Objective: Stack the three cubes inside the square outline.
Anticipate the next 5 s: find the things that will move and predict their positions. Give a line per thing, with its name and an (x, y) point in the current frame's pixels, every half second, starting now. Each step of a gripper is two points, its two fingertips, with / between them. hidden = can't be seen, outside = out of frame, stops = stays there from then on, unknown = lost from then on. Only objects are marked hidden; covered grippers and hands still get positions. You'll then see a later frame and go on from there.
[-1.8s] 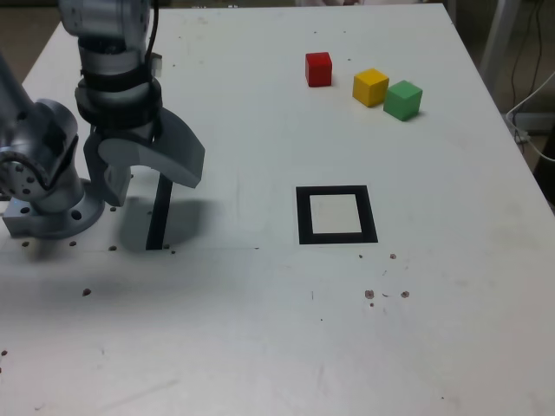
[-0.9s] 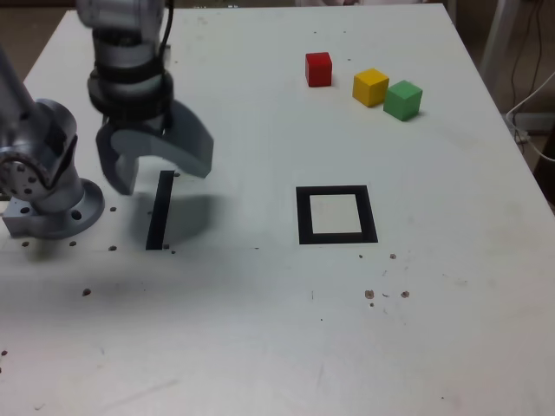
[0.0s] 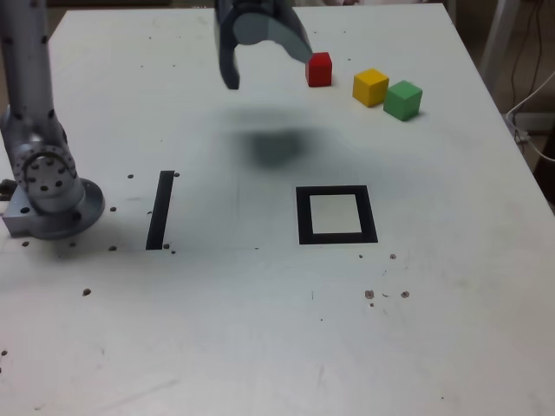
red cube: (318, 69) (318, 69) (318, 69) (318, 69) (315, 70) (312, 70) (303, 67) (296, 70) (303, 108) (317, 153) (327, 185)
gripper: (302, 82)/(234, 82) (328, 55)/(268, 55) (339, 62)/(284, 58) (345, 71)/(294, 67) (325, 83)/(299, 80) (317, 81)/(299, 78) (314, 73)/(295, 71) (303, 80)/(281, 77) (313, 122)/(288, 119) (330, 168)/(304, 165) (338, 208)/(312, 204)

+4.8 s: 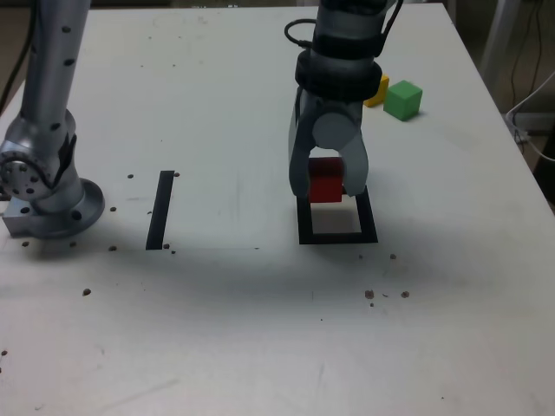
red cube: (325, 179) (329, 195) (333, 210) stops
yellow cube: (370, 88) hidden hidden hidden hidden (370, 88) (370, 88) (370, 88) (370, 88) (360, 85) (348, 82)
gripper: (336, 192)/(311, 189) (339, 218)/(313, 214) (375, 227)/(317, 217) (382, 215)/(308, 205) (371, 125)/(304, 129) (386, 83)/(328, 94) (396, 78)/(343, 88) (398, 88)/(350, 98) (365, 102)/(348, 105) (364, 102)/(347, 104) (359, 99)/(342, 100)

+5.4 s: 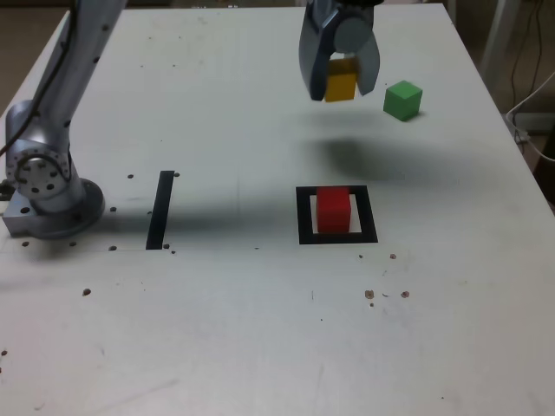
yellow cube: (339, 80) (333, 119) (332, 158) (334, 177) (336, 184) stops
gripper: (346, 95)/(325, 94) (335, 141)/(310, 138) (344, 172)/(318, 170) (343, 196)/(317, 193) (351, 204)/(321, 201) (386, 208)/(313, 201) (373, 184)/(299, 179) (379, 113)/(309, 113) (414, 81)/(353, 89) (429, 90)/(374, 100) (435, 101)/(389, 110)

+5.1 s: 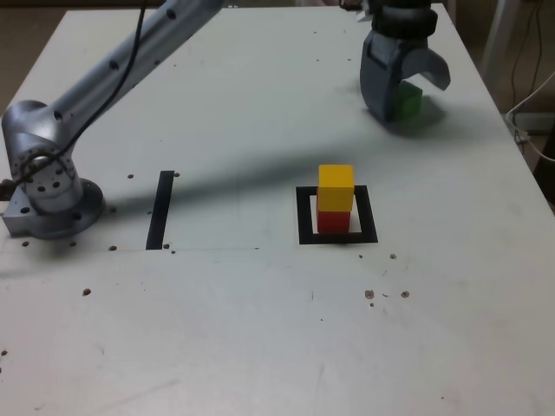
green cube: (402, 101) (401, 101) (398, 105) (376, 85) (351, 102) (325, 128) (332, 143) (337, 156) (336, 161) (343, 160) (343, 160)
gripper: (428, 107)/(388, 115) (406, 116)/(389, 119) (402, 118)/(386, 121) (386, 106)/(366, 107) (357, 113)/(332, 111) (337, 154)/(310, 150) (348, 174)/(321, 170) (350, 182)/(323, 178) (362, 191)/(321, 185) (403, 188)/(320, 178) (365, 150)/(281, 145)

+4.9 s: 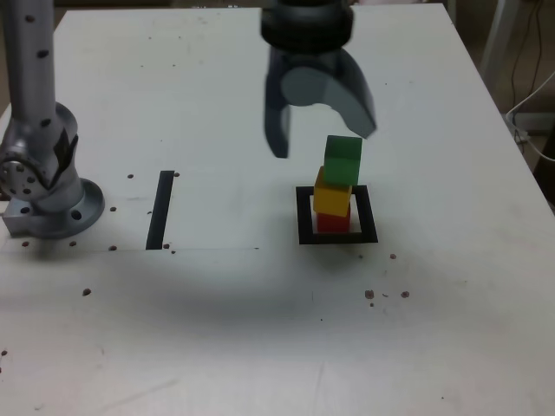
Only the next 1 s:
gripper: (381, 155)/(298, 150) (283, 151)/(201, 143) (214, 166)/(134, 159)

